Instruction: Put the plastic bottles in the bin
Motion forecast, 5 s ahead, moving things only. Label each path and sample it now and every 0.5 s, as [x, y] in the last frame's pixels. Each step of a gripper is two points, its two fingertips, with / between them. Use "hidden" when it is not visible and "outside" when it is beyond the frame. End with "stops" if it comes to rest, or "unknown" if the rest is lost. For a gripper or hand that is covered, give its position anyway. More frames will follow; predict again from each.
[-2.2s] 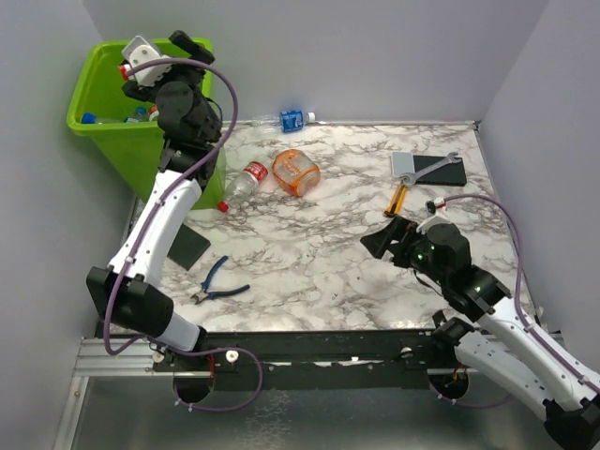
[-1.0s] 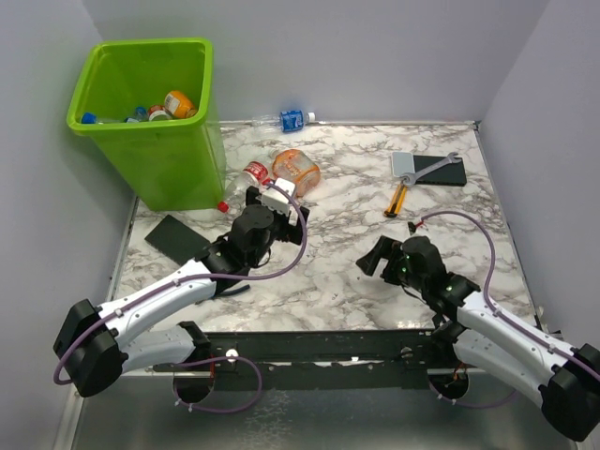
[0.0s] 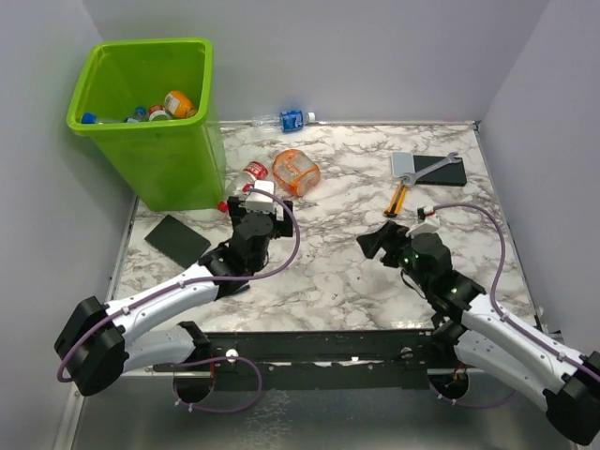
wide bottle with orange label: [295, 172] [295, 172] [295, 172] [295, 172] [298, 177] [306, 185] [319, 212] [329, 233] stops
robot's left gripper: [251, 205]/[286, 208] [258, 190]/[289, 184] [247, 185]/[277, 179] [260, 170]/[291, 171] [278, 180]/[301, 172] [288, 190]/[296, 187] [305, 240]/[314, 240] [289, 237]/[318, 236] [286, 243]/[314, 241] [295, 246]/[321, 243] [294, 252]/[319, 248]
robot's right gripper: [359, 237]/[382, 243] [336, 219]/[361, 224] [355, 241]/[378, 245] [355, 248]/[378, 251] [363, 252]/[386, 256] [365, 252]/[389, 256] [371, 246]/[398, 250] [361, 250]/[388, 253] [356, 232]/[382, 238] [337, 218]/[359, 224] [338, 241]/[356, 249]

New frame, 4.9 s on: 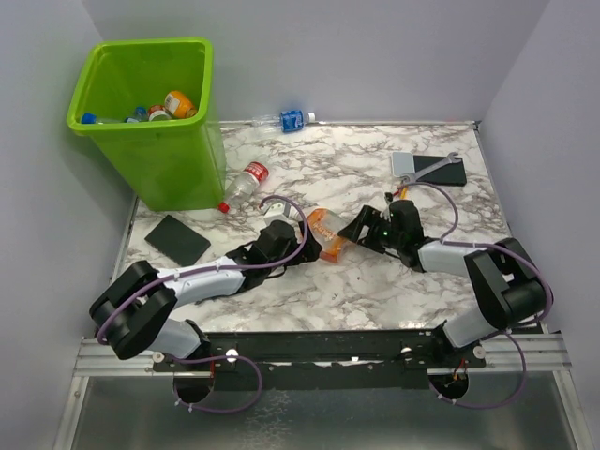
wide bottle with orange label: [328, 234] [330, 242] [329, 244] [329, 244] [332, 245] [336, 245] [340, 245] [340, 248] [338, 248] [326, 235] [334, 241]
robot's left gripper: [295, 250]/[320, 247] [292, 254]/[316, 250] [278, 253]/[303, 248] [280, 257]/[304, 252] [288, 266]/[312, 262] [287, 250]/[311, 244] [301, 219]/[325, 218] [323, 213]/[341, 214] [326, 211]/[333, 212] [324, 198]/[329, 203] [338, 200]/[339, 209]
robot's right gripper: [339, 234]/[357, 242] [347, 242]/[366, 250] [346, 240]/[369, 243] [339, 239]/[355, 241] [343, 250]/[349, 252] [349, 254]/[350, 254] [359, 249]/[360, 249] [359, 253]/[359, 252] [354, 254]/[364, 248] [353, 247]/[368, 232] [341, 252]/[345, 232]

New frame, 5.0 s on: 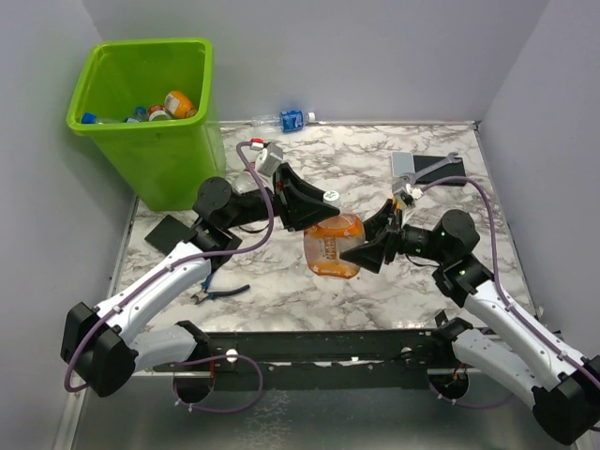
wide bottle with orange label: [334, 241] [340, 224] [343, 214] [346, 209] [346, 207] [346, 206] [329, 203] [300, 205] [282, 158] [201, 118] [115, 87]
robot's left gripper: [338, 200]/[339, 209] [338, 181]/[345, 209] [325, 150]/[347, 170] [339, 156]/[365, 174] [341, 161]/[360, 170] [345, 163]/[357, 167] [327, 162]/[339, 167] [298, 171]/[309, 176] [268, 118]/[281, 119] [182, 21]/[198, 15] [91, 48]/[101, 38]
robot's right gripper: [342, 252]/[346, 232] [341, 239]/[344, 228] [346, 222]/[353, 212] [346, 216]/[354, 207] [344, 215]/[353, 207] [338, 220]/[357, 203] [346, 221]/[368, 202] [363, 244]/[387, 243] [358, 246]/[383, 251] [348, 244]/[373, 244] [347, 240]/[371, 236]

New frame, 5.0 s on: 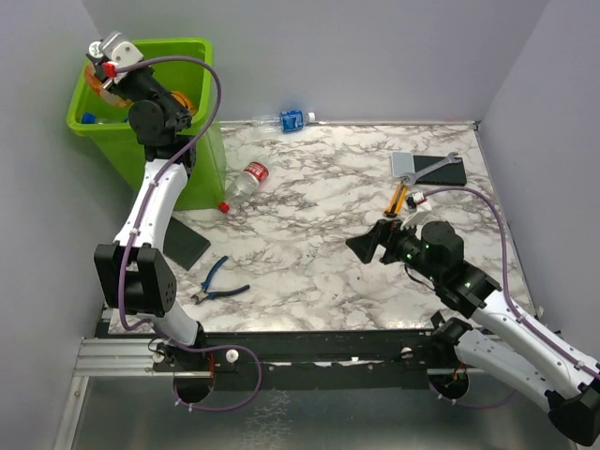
wide bottle with orange label: [109, 84] [139, 102] stops
clear bottle with red cap and label: [245, 185] [245, 185] [245, 185] [245, 185] hidden hidden [250, 183] [270, 203] [299, 233] [322, 256] [324, 257]
robot's left gripper: [89, 51]/[99, 41] [103, 45]/[138, 9] [266, 141]/[308, 146] [260, 175]/[293, 181] [240, 158]/[271, 164] [243, 156]/[272, 163] [238, 176]/[265, 181] [268, 193]/[285, 198] [303, 228]/[311, 244] [331, 245]/[325, 263] [337, 236]/[330, 265]
robot's right gripper: [347, 240]/[372, 236] [353, 236]/[379, 229] [364, 227]/[392, 220] [356, 239]/[383, 239] [352, 254]/[376, 253] [349, 252]/[373, 251] [352, 251]/[376, 250] [357, 242]/[382, 242] [361, 219]/[391, 221] [360, 234]/[392, 234] [361, 251]/[392, 251]

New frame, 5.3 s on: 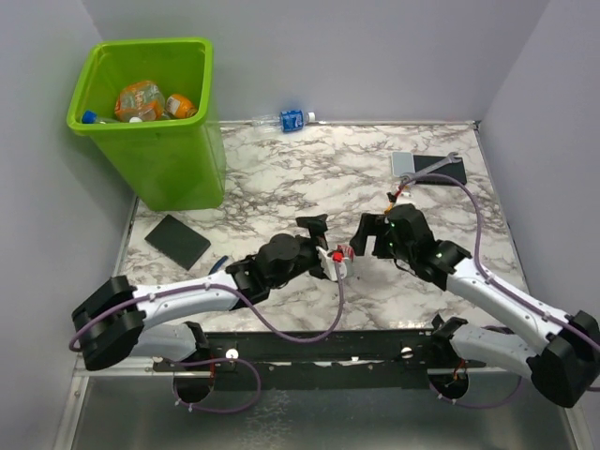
clear bottle with red cap and label: [325, 257] [328, 258] [319, 262] [320, 262] [321, 262] [314, 261] [310, 259] [310, 260] [311, 262] [320, 264] [328, 246]
robot's left gripper: [327, 217]/[336, 250] [290, 252]/[317, 251] [289, 256]/[306, 243] [305, 253]/[321, 241] [305, 258]/[321, 246] [291, 259]/[306, 247] [289, 261]/[306, 249] [275, 249]/[289, 237] [253, 249]/[268, 236] [250, 249]/[268, 237] [283, 192]/[308, 195]
robot's right gripper: [352, 241]/[382, 242] [328, 238]/[356, 237] [329, 257]/[354, 257] [329, 267]/[352, 266] [311, 276]/[335, 271] [311, 285]/[337, 282] [309, 273]/[337, 273] [304, 272]/[332, 274] [296, 281]/[323, 281] [317, 288]/[333, 286] [327, 260]/[339, 252]

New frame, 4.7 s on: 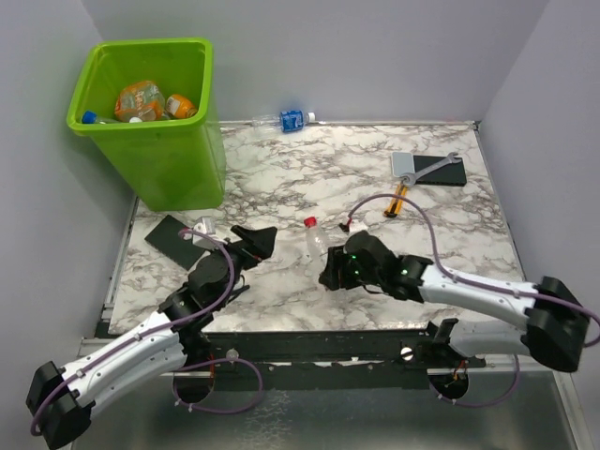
clear bottle with red cap and label: [322, 252] [332, 241] [343, 230] [345, 227] [329, 193] [233, 112] [141, 80] hidden [131, 101] [157, 108] [167, 111]
robot's left gripper: [253, 238]/[274, 228] [308, 167]/[334, 177] [335, 177]/[357, 187] [340, 181]/[351, 186] [328, 170]/[337, 173] [208, 50]/[225, 50] [105, 27]/[118, 19] [97, 70]/[105, 61] [98, 81]/[125, 51] [191, 51]/[234, 32] [284, 120]/[324, 128]
robot's right gripper: [321, 279]/[336, 275] [330, 253]/[341, 244] [334, 245]/[345, 236] [334, 245]/[345, 236] [328, 243]/[353, 228] [345, 238]/[364, 220] [343, 249]/[365, 237] [346, 253]/[369, 242] [345, 251]/[371, 240] [346, 250]/[372, 240] [348, 239]/[378, 234]

